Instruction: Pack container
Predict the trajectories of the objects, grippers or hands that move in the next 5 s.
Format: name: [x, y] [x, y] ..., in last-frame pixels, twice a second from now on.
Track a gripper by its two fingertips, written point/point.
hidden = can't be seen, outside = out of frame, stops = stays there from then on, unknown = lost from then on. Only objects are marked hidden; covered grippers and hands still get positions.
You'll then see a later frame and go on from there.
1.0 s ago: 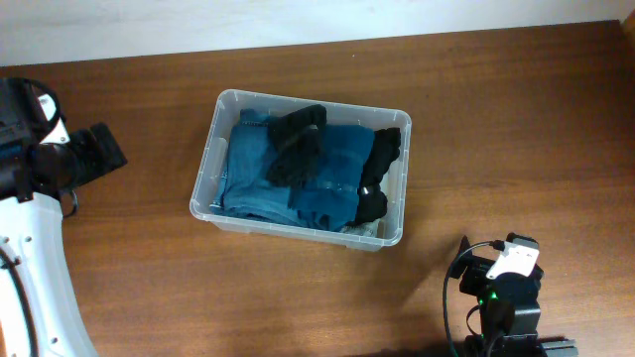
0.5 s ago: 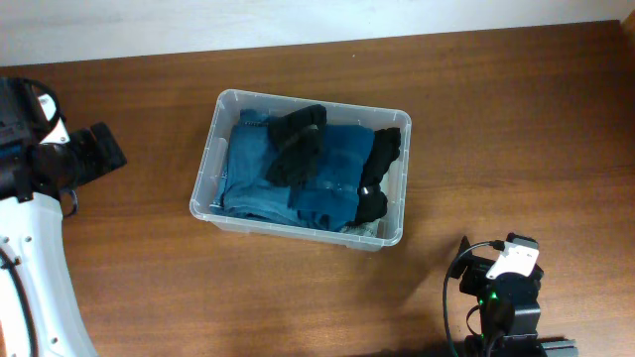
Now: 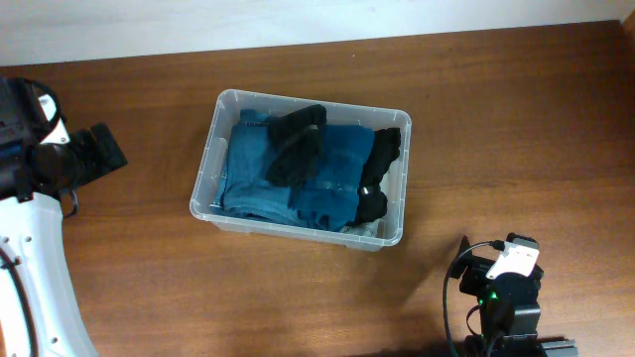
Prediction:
robot's left gripper: [55, 178]/[112, 150] [88, 128]/[159, 128] [145, 178]/[206, 193] [172, 237]/[226, 252] [181, 250]/[232, 264] stops

